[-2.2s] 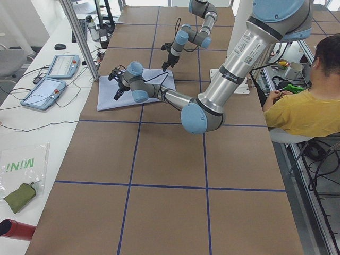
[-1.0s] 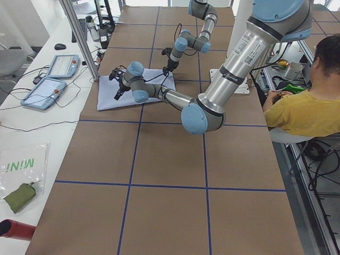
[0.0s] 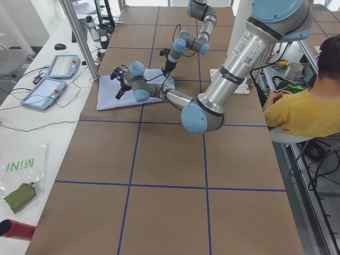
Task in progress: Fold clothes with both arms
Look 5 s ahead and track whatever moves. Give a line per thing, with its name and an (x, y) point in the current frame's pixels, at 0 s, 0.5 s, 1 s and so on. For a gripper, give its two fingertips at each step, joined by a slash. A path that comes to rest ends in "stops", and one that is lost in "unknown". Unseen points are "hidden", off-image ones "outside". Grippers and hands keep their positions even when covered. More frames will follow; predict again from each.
light blue shirt: (136, 88) (136, 88) (136, 88) (136, 88) (136, 88) (141, 86) (156, 80) (169, 74) stops
robot's left gripper: (118, 98)/(125, 89) (129, 99)/(134, 89) (158, 99)/(162, 88) (173, 101)/(174, 91) (175, 99)/(176, 94) (176, 92)/(176, 92) (180, 82)/(180, 81) (199, 68)/(199, 68) (207, 58)/(207, 58) (190, 59)/(190, 59) (165, 65)/(165, 65)
robot's right gripper: (164, 77)/(167, 76) (165, 76)/(165, 76) (165, 76)/(165, 75) (164, 75)/(165, 75) (164, 75)/(165, 75) (165, 74)/(165, 74) (178, 64)/(178, 64) (200, 53)/(200, 53) (201, 46)/(201, 46) (187, 48)/(188, 48) (172, 52)/(173, 52)

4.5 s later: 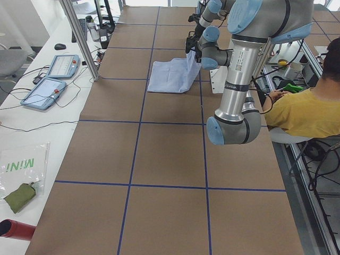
light blue shirt: (174, 74) (171, 75) (168, 76) stops
robot's left gripper: (188, 59)/(188, 59) (163, 65)/(163, 65) (152, 74)/(152, 74) (150, 79)/(150, 79) (146, 82)/(149, 76) (144, 85)/(150, 76) (147, 89)/(155, 80) (144, 101)/(155, 93) (133, 128)/(148, 120) (139, 157)/(152, 145) (151, 171)/(160, 154)
robot's right gripper: (186, 49)/(186, 48) (171, 52)/(172, 52) (162, 58)/(163, 58) (159, 63)/(160, 62) (155, 62)/(160, 58) (158, 66)/(164, 61) (150, 53)/(154, 47) (148, 25)/(150, 19) (158, 5)/outside outside (179, 1)/outside

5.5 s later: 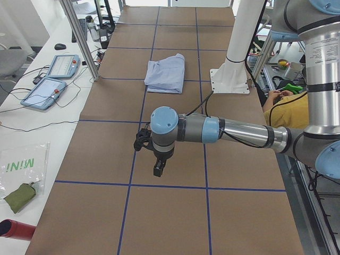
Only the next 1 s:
robot's left gripper: (159, 173)/(166, 155) (161, 179)/(168, 160) (161, 185)/(167, 166)

